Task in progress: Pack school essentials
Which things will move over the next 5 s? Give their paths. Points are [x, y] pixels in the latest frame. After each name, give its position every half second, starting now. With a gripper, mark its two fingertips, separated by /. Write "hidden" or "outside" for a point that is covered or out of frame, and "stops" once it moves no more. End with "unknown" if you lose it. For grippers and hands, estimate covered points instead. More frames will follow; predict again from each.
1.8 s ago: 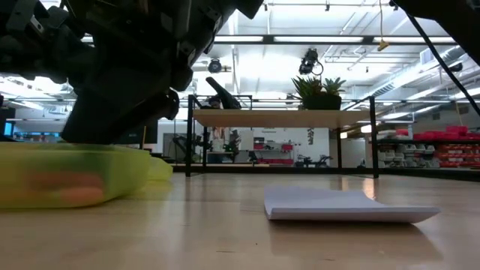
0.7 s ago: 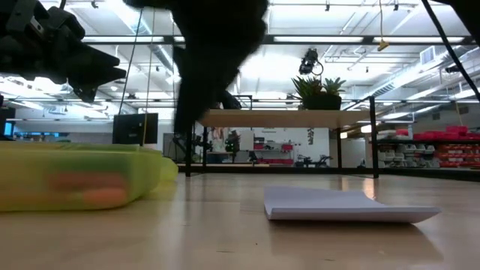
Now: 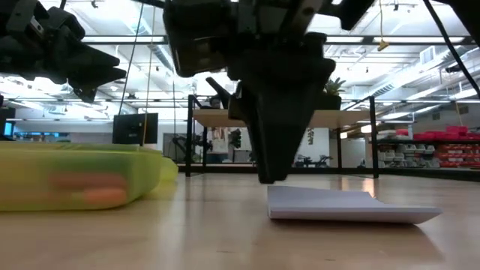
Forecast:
white folded paper note: [345, 205] [345, 205] [346, 203] [347, 200] [255, 151] [102, 70] [29, 37] [4, 54] [8, 109] [10, 131] [9, 131]
robot's right gripper: [277, 180]/[268, 185] [290, 181]/[282, 184] [295, 207]/[286, 210] [289, 219]/[288, 219] [254, 154]/[254, 154] [111, 39]/[111, 39] outside outside outside [2, 94]/[3, 95] [1, 93]/[6, 99]

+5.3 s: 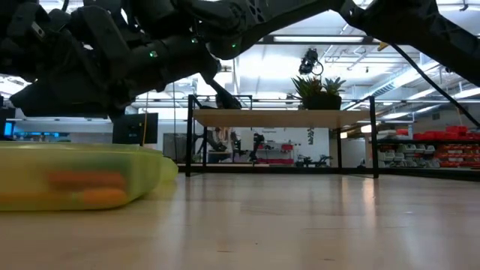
robot's right gripper: [11, 97]/[21, 106] [26, 84]/[36, 97] [116, 43]/[120, 50] [199, 10]/[200, 17] [304, 1]/[301, 10] [355, 11]/[350, 19] [372, 39]/[368, 46] [366, 62]/[365, 68] stops

